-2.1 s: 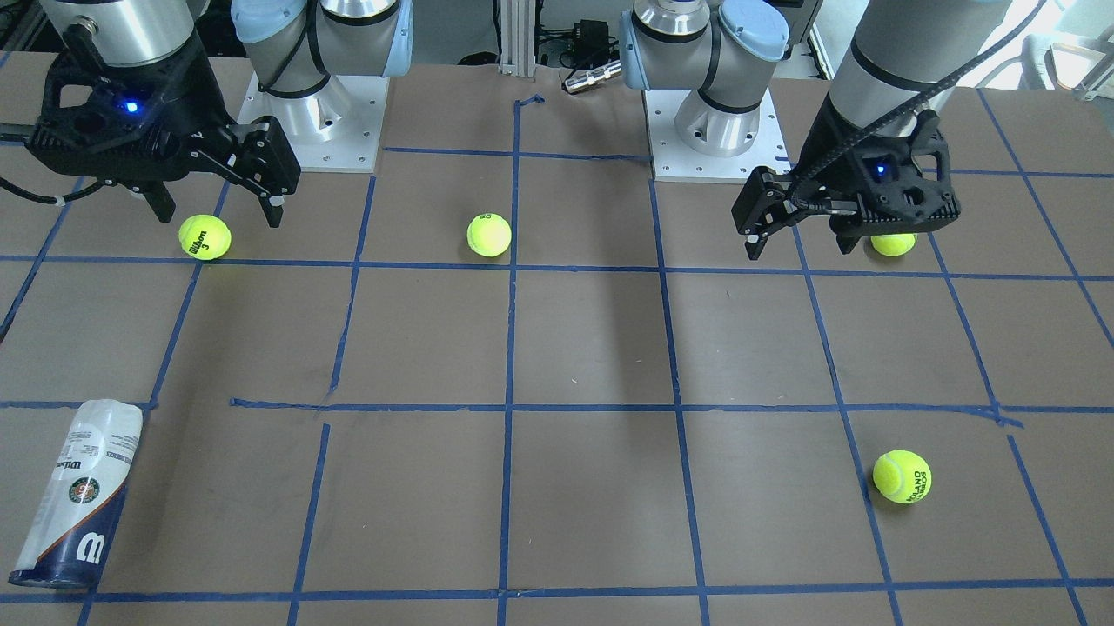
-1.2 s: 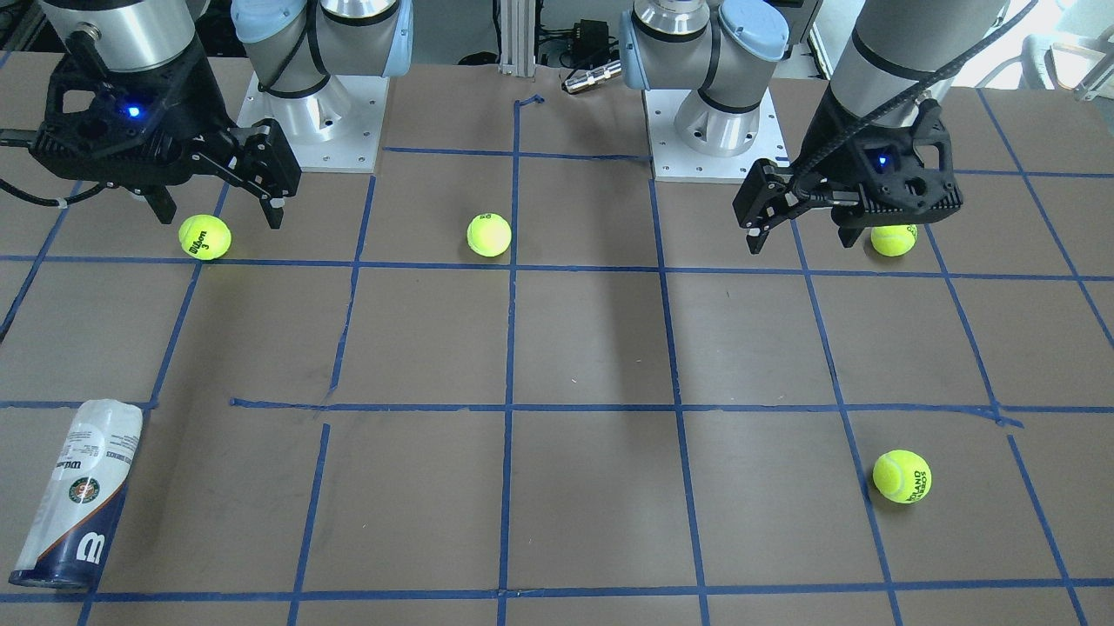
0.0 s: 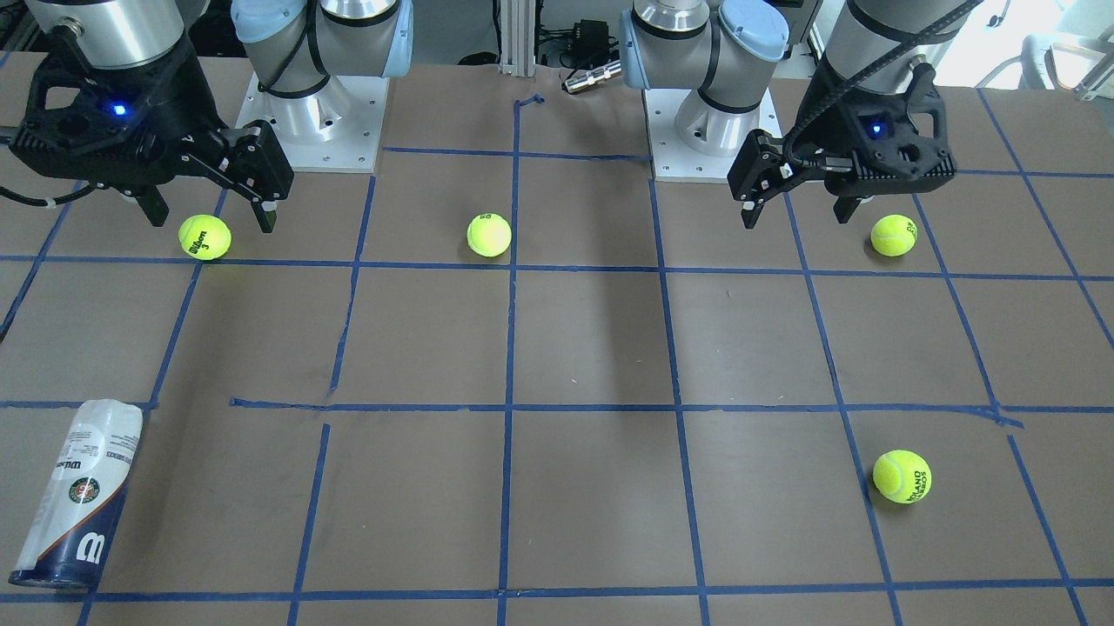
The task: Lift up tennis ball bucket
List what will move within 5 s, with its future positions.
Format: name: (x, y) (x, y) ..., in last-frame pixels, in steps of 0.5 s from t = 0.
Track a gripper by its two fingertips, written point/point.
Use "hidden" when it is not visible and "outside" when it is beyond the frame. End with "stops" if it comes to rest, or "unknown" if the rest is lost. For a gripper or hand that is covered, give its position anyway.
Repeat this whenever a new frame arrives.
white and navy tennis ball can: (78, 494) (78, 494) (78, 494) (78, 494) (78, 494) (78, 494) (80, 494) (78, 494) (99, 495) (211, 494) (339, 498)
robot's left gripper: (834, 218)/(750, 224) (841, 221)/(757, 228) (840, 231)/(757, 238) (841, 233)/(758, 241) (841, 234)/(758, 241) (840, 234)/(757, 241) (839, 236)/(756, 243) (838, 237)/(755, 244) (837, 239)/(755, 246) (838, 239)/(756, 246) (886, 246)/(805, 254)
robot's right gripper: (262, 236)/(163, 229) (234, 268)/(135, 258) (156, 318)/(61, 303) (119, 397)/(29, 388) (110, 461)/(27, 463) (126, 484)/(49, 489) (133, 492)/(61, 498) (126, 494)/(63, 499) (136, 494)/(68, 502) (239, 491)/(170, 501) (376, 486)/(309, 504)

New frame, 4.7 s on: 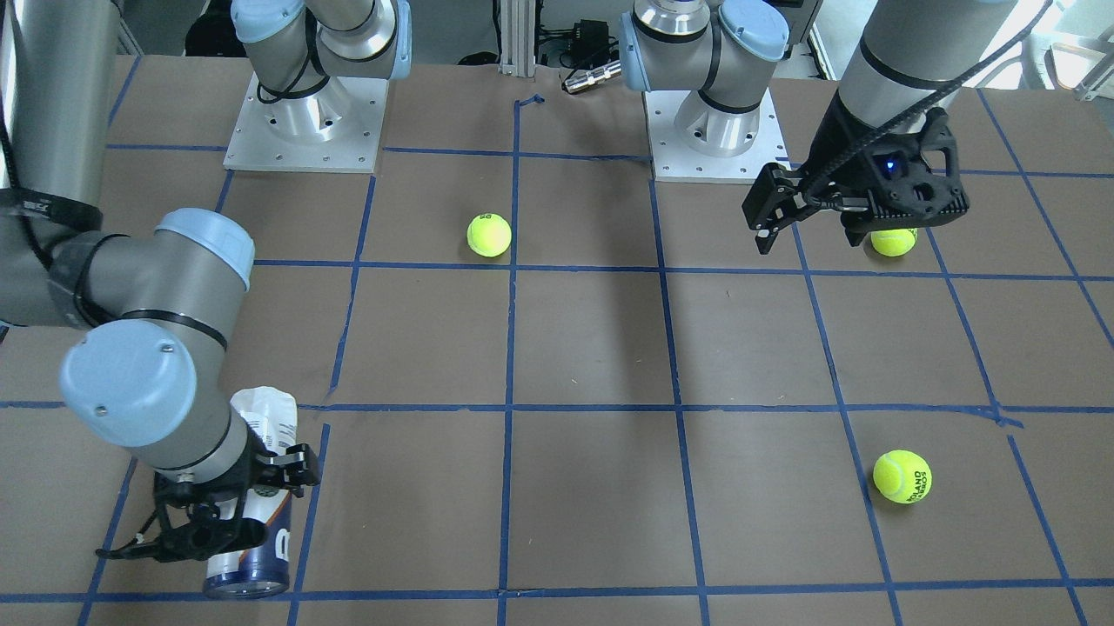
white and navy tennis ball can: (256, 494) (394, 500) (472, 494) (535, 488) (572, 484) (593, 483) (601, 486) stops
robot's left gripper: (847, 240)/(765, 248) (904, 247)/(823, 255) (924, 244)/(844, 254) (934, 243)/(856, 255) (940, 245)/(862, 257) (937, 245)/(860, 257) (930, 257)/(853, 267) (903, 270)/(830, 276) (831, 348)/(770, 346) (767, 429)/(718, 424) (727, 468)/(687, 464)
robot's right gripper: (293, 489)/(224, 500) (430, 485)/(366, 508) (513, 474)/(463, 510) (554, 464)/(527, 514) (574, 463)/(573, 517) (590, 462)/(600, 513) (590, 454)/(604, 514) (578, 438)/(590, 504) (481, 412)/(460, 487) (354, 306)/(276, 367) (340, 222)/(237, 250)

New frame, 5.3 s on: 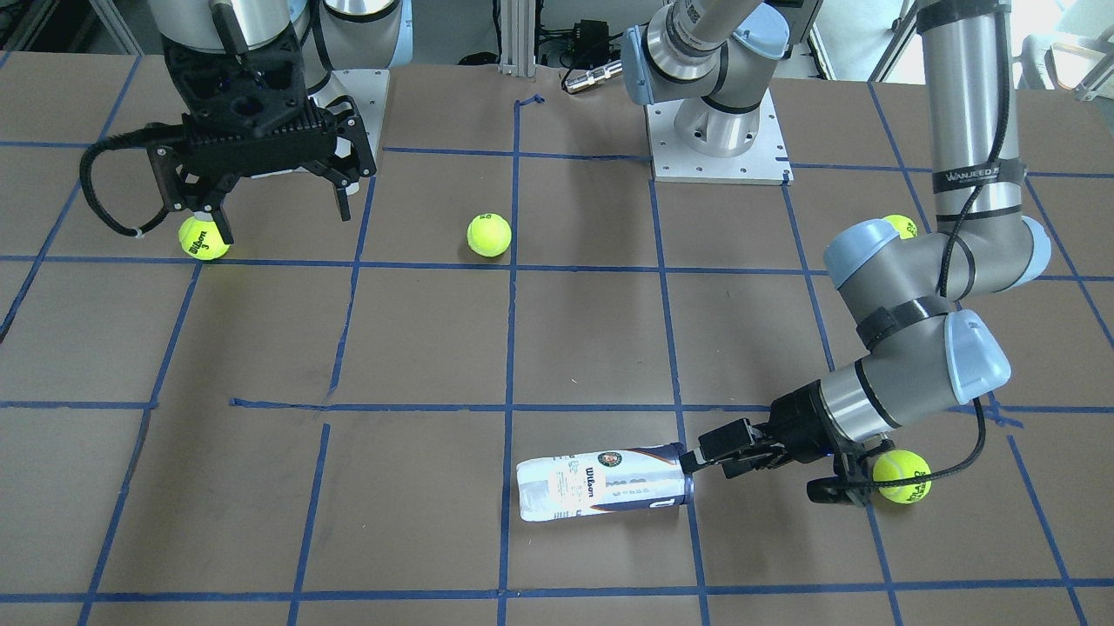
white and navy tennis ball can: (604, 483) (604, 483) (604, 484) (601, 487) (628, 502) (666, 499) (656, 485) (646, 473) stops
robot's left gripper: (709, 473)/(671, 469) (681, 472)/(645, 468) (666, 470)/(635, 467) (652, 476)/(646, 476) (654, 492)/(651, 493) (666, 486)/(666, 486) (639, 469)/(639, 469) (623, 461)/(623, 461) (621, 457)/(615, 456) (659, 450)/(578, 434) (706, 394)/(614, 378)
robot's right gripper: (343, 211)/(236, 223) (342, 199)/(235, 199) (342, 193)/(237, 190) (340, 187)/(235, 184) (340, 185)/(234, 181) (341, 185)/(235, 182) (342, 190)/(237, 187) (343, 190)/(239, 187) (342, 191)/(238, 188) (303, 202)/(198, 196) (288, 205)/(183, 198)

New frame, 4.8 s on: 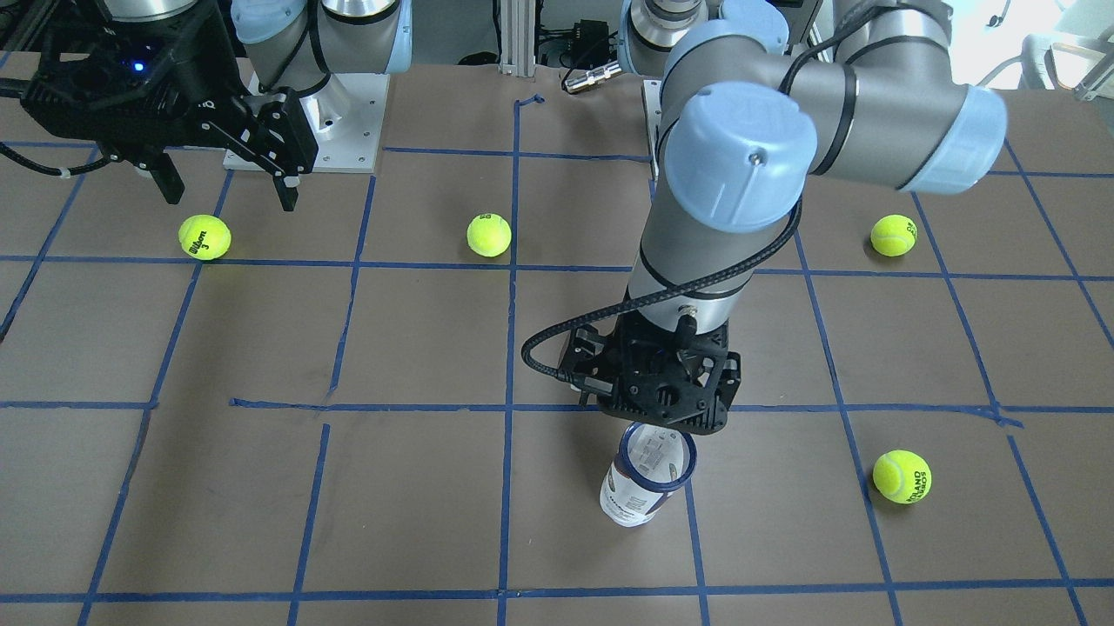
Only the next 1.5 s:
robot's left gripper: (676, 420)/(587, 403) (811, 335)/(716, 329) (861, 275)/(772, 277) (857, 244)/(771, 246)

